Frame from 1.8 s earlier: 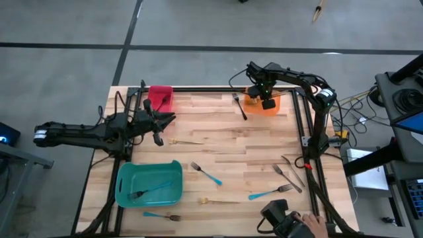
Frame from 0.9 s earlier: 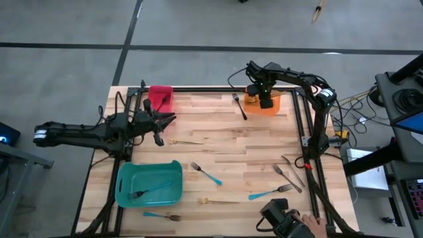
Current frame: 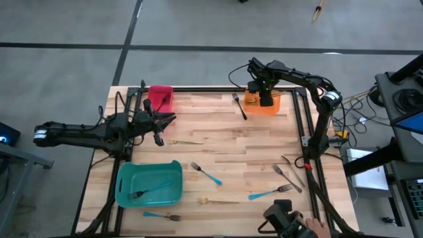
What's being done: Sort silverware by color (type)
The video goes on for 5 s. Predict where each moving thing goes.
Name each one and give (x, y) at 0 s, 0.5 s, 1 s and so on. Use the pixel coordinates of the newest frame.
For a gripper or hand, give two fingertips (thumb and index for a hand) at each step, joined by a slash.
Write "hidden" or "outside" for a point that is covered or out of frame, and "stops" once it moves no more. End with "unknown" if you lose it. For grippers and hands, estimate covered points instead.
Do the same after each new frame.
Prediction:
hand on the right: (297, 217)/(308, 219) (299, 221)/(309, 223) (301, 220)/(311, 223) (299, 231)/(307, 235) outside outside outside outside outside outside outside
robot's left gripper: (175, 114)/(176, 116) (175, 114)/(176, 116) (175, 114)/(176, 116) (176, 111)/(177, 113) (186, 111)/(187, 113) (188, 122)/(189, 123) (187, 122)/(188, 124) (188, 121)/(189, 123) (192, 125)/(192, 127) (191, 127)/(191, 129) (187, 125)/(187, 127)
robot's right gripper: (262, 95)/(262, 93) (261, 94)/(262, 92) (263, 93)/(263, 91) (253, 90)/(253, 89) (233, 89)/(233, 89) (232, 93)/(232, 93) (226, 93)/(226, 92) (218, 87)/(218, 87) (225, 90)/(225, 90) (231, 86)/(231, 86) (234, 82)/(235, 82)

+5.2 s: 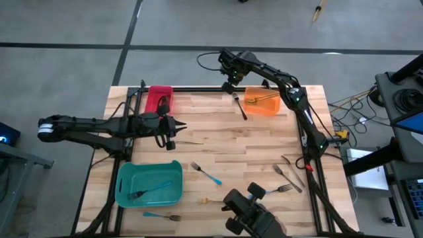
black fork: (240, 106) (240, 106) (240, 106) (240, 106) (242, 106) (241, 106) (234, 108) (225, 104) (213, 99) hidden hidden
robot's right gripper: (234, 82)/(234, 82) (232, 81)/(233, 80) (234, 88)/(237, 85) (236, 98)/(240, 94) (235, 99)/(238, 96) (233, 99)/(236, 96) (220, 104)/(221, 104) (213, 100)/(213, 100) (201, 99)/(201, 99) (198, 102)/(198, 102) (203, 107)/(203, 107)

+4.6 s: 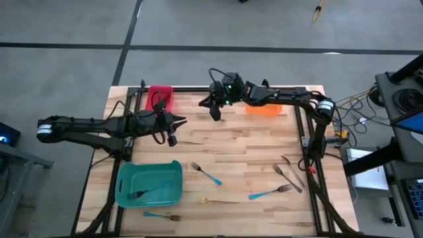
black fork: hidden hidden hidden (214, 132) (214, 132) (212, 130) (208, 126) (203, 121) (198, 117) (195, 115) (191, 115)
robot's left gripper: (186, 119)/(187, 120) (187, 118)/(187, 120) (187, 118)/(187, 120) (187, 118)/(187, 120) (187, 118)/(187, 120) (187, 117)/(187, 119) (187, 112)/(187, 113) (191, 114)/(192, 121) (195, 114)/(197, 123) (196, 118)/(196, 118) (193, 113)/(193, 113)
robot's right gripper: (199, 103)/(199, 103) (206, 109)/(206, 109) (212, 115)/(212, 114) (210, 126)/(209, 119) (209, 136)/(209, 129) (206, 130)/(206, 129) (203, 118)/(203, 118) (201, 119)/(201, 119) (195, 116)/(195, 116) (195, 117)/(195, 117) (195, 116)/(195, 112)

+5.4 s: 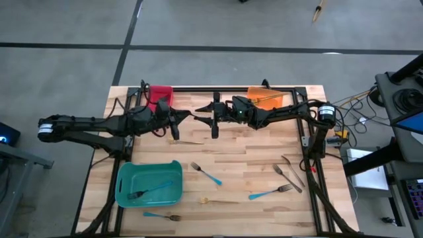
black fork: (189, 114) (186, 112) (180, 102) hidden (157, 95) (159, 100) (161, 101) (161, 101) (161, 101) (162, 102) (163, 105)
hand on the right: outside outside outside outside (253, 228)/(260, 220) (259, 220)/(266, 212) (260, 219)/(266, 212) (260, 219)/(266, 212) (260, 220)/(267, 212) stops
robot's left gripper: (190, 113)/(190, 113) (186, 109)/(186, 109) (174, 98)/(174, 98) (162, 81)/(162, 81) (157, 87)/(157, 87) (163, 90)/(163, 90) stops
robot's right gripper: (195, 115)/(196, 109) (195, 114)/(196, 108) (199, 102)/(202, 97) (212, 83)/(216, 79) (224, 72)/(227, 69) (228, 70)/(231, 67) (229, 69)/(232, 66) (229, 69)/(232, 66) (229, 68)/(232, 66) (230, 70)/(232, 67) (231, 75)/(233, 72)

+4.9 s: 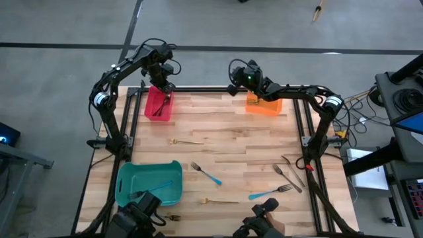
robot's left gripper: (162, 91)/(164, 92) (168, 85)/(170, 86) (180, 95)/(181, 98) (183, 120)/(184, 123) (184, 129)/(185, 131) (186, 130)/(186, 132) (189, 129)/(189, 131) (190, 144)/(190, 146) (190, 155)/(190, 158) stops
robot's right gripper: (230, 73)/(233, 70) (231, 75)/(234, 72) (217, 94)/(219, 90) (214, 120)/(215, 117) (212, 129)/(213, 126) (212, 135)/(213, 131) (211, 143)/(212, 140) (212, 157)/(213, 153) (218, 174)/(219, 170) (254, 189)/(255, 185) (271, 192)/(270, 188)

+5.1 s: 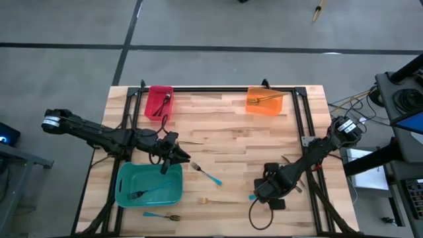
blue-handled fork: (270, 192) (270, 192) (270, 192) (270, 193) (270, 193) (269, 192) (263, 187) (256, 181) (244, 165) (223, 134) (219, 114)
robot's left gripper: (190, 159)/(190, 161) (191, 160)/(190, 162) (191, 160)/(191, 162) (191, 160)/(191, 162) (191, 160)/(191, 162) (191, 160)/(191, 162) (191, 159)/(191, 162) (191, 159)/(191, 162) (194, 151)/(193, 154) (193, 138)/(194, 143) (194, 118)/(196, 125)
robot's right gripper: (271, 192)/(271, 188) (276, 188)/(275, 184) (273, 188)/(273, 184) (272, 185)/(272, 185) (266, 183)/(266, 183) (267, 191)/(267, 190) (270, 196)/(269, 191) (266, 190)/(266, 189) (237, 160)/(237, 160) (217, 134)/(217, 133) (211, 113)/(211, 113)

